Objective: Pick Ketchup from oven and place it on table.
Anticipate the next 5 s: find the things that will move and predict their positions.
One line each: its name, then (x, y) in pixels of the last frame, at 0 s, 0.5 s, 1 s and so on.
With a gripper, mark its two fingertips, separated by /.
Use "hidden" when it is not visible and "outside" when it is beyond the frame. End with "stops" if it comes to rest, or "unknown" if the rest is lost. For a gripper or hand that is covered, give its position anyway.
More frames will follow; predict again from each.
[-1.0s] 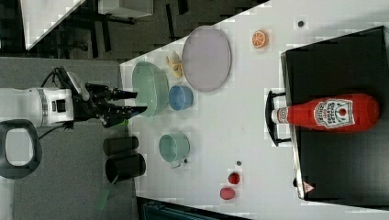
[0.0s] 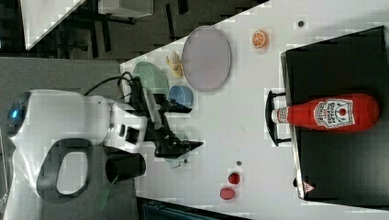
red ketchup bottle: (331, 113) (331, 113) (331, 113) (329, 113) (327, 114) (254, 96) (168, 75) (181, 89) (204, 105) (226, 122) (234, 128)
black robot gripper: (192, 110)/(204, 143) (245, 105)/(255, 145) (299, 99)/(306, 146) (329, 96)/(334, 142) (330, 97)/(333, 133) (254, 81)/(262, 111) (163, 61)/(178, 86) (177, 76)/(191, 98) (200, 94)/(213, 112) (223, 112)/(234, 127) (211, 98)/(224, 117)

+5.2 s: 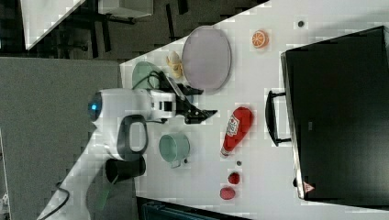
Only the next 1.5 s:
black robot gripper: (204, 91)/(218, 111) (150, 81)/(166, 104) (130, 77)/(146, 101) (125, 77)/(141, 101)

